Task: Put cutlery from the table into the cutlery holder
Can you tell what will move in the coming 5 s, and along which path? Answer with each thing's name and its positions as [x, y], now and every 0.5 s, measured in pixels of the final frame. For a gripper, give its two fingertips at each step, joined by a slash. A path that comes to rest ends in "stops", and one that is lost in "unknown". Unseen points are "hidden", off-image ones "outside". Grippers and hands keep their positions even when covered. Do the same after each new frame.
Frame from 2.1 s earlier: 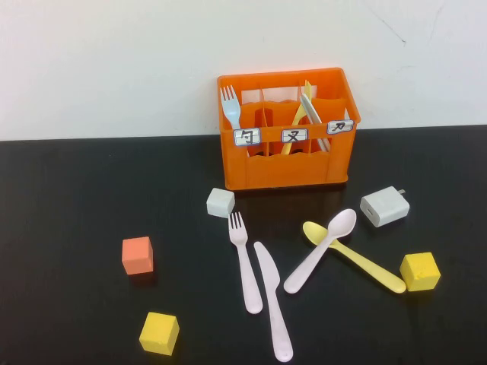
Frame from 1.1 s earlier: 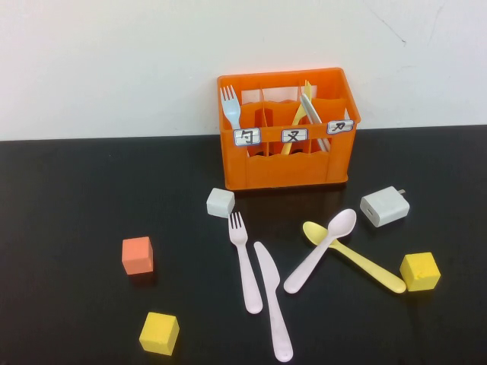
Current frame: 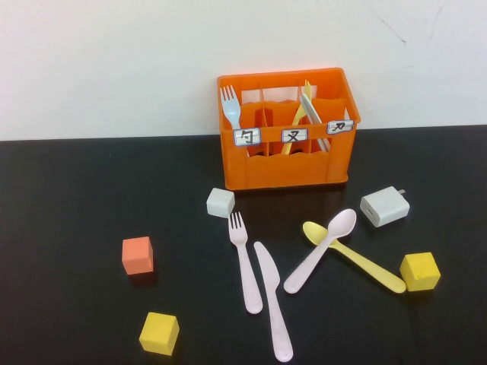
pink plastic fork: [246, 263] [246, 263] [246, 263] [246, 263] [246, 263] [246, 263] [246, 263] [246, 263] [239, 265] [231, 267] [231, 232]
robot's left gripper: outside outside outside outside [122, 283]/[122, 283] [208, 253]/[208, 253] [232, 251]/[241, 250] [225, 262]/[256, 259] [224, 268]/[252, 266] [230, 270]/[238, 270] [224, 244]/[233, 244]

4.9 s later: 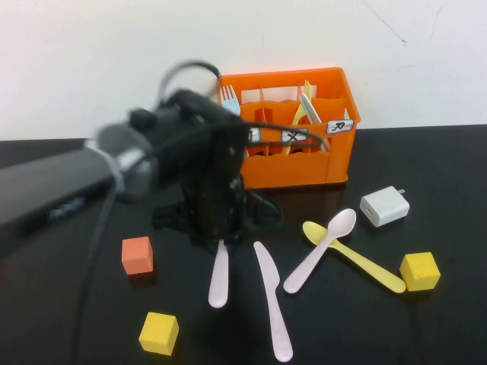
pink plastic fork: [222, 250] [265, 158] [261, 50] [270, 43] [281, 60] [286, 85] [292, 110] [295, 125] stops
robot's left gripper: [221, 252]/[230, 252] [261, 162]/[270, 162] [257, 37]/[266, 35] [263, 24]/[271, 23] [273, 55]/[280, 54] [275, 70]/[284, 70] [258, 72]/[275, 71] [234, 168]/[234, 168] [311, 286]/[312, 286] [286, 321]/[300, 322] [255, 317]/[290, 316]

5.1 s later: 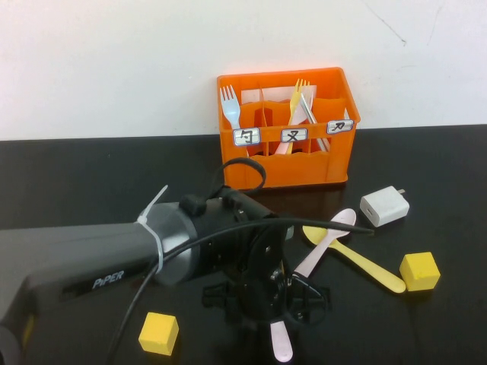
pink plastic knife: [274, 301] [273, 302] [273, 303] [270, 302] [272, 293] [284, 263] [303, 216] [335, 113] [322, 60] [329, 56] [336, 52]
robot's left gripper: [260, 329]/[295, 329] [267, 330]/[288, 331] [257, 333]/[290, 337] [242, 332]/[274, 338] [247, 333]/[269, 338] [256, 327]/[269, 329] [291, 263]/[304, 265] [323, 145]/[336, 145] [323, 82]/[335, 81] [351, 68]/[363, 68] [340, 64]/[351, 65]

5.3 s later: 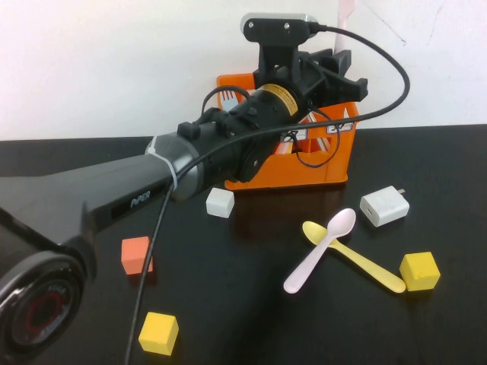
pink plastic knife: [340, 49] [342, 60] [337, 91] [333, 116] stops
robot's left gripper: [341, 60]/[352, 60] [344, 81]/[354, 82] [334, 90]/[360, 89] [340, 26]/[344, 27] [232, 94]/[233, 94] [154, 241]/[154, 241] [87, 347]/[87, 347] outside stops
robot's right gripper: outside outside outside outside outside [460, 308]/[460, 308] [387, 277]/[387, 277] [340, 262]/[346, 249] [349, 253]/[364, 231] [347, 256]/[362, 234] [348, 270]/[360, 251]

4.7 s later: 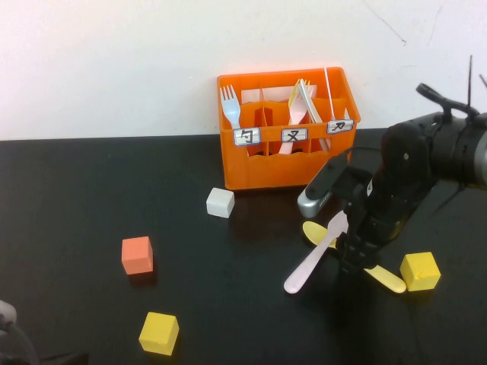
yellow plastic spoon: [353, 257] [355, 255] [373, 259] [357, 210] [305, 163] [271, 74] [261, 36] [251, 24] [240, 11] [261, 34] [254, 71]
pink plastic spoon: [321, 250] [321, 250] [317, 266] [280, 274] [282, 280] stops
robot's left gripper: outside outside [84, 363]/[84, 363] [84, 362]/[84, 362] [86, 359]/[86, 359] stops
robot's right gripper: [347, 268]/[361, 246] [352, 267]/[358, 258] [367, 266]/[372, 259] [365, 223]/[370, 216] [303, 177]/[309, 171] [263, 78]/[271, 73] [259, 41]/[268, 36] [230, 73]/[239, 69] [234, 16]/[243, 11] [257, 42]/[267, 37] [245, 79]/[254, 76]

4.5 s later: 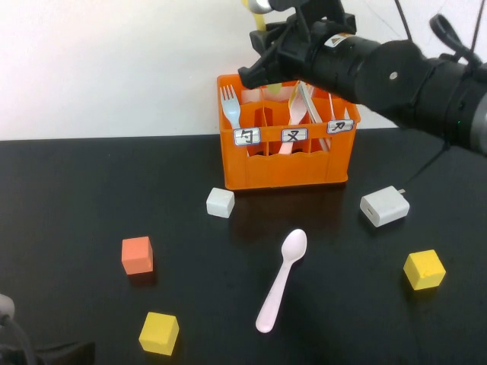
yellow plastic spoon: [261, 34] [254, 71] [248, 108] [243, 138] stops
pink plastic spoon: [282, 280] [282, 280] [282, 280] [282, 280] [282, 280] [282, 280] [282, 280] [282, 280] [282, 280] [279, 227] [274, 160]
robot's left gripper: [86, 356]/[86, 356] [86, 356]/[86, 356] [86, 356]/[86, 356] [86, 356]/[86, 356] outside [157, 345]/[157, 345] [249, 291]/[256, 291] [266, 279]/[297, 285] [271, 281]/[301, 293] [280, 284]/[289, 288] [277, 242]/[285, 246]
robot's right gripper: [257, 42]/[267, 37] [245, 79]/[254, 76] [229, 106]/[253, 95] [228, 144]/[233, 140] [283, 241]/[283, 241] [333, 257]/[333, 257] [385, 293]/[385, 293] [415, 329]/[415, 329] [418, 329]/[418, 329] [417, 329]/[417, 329] [415, 325]/[415, 325]

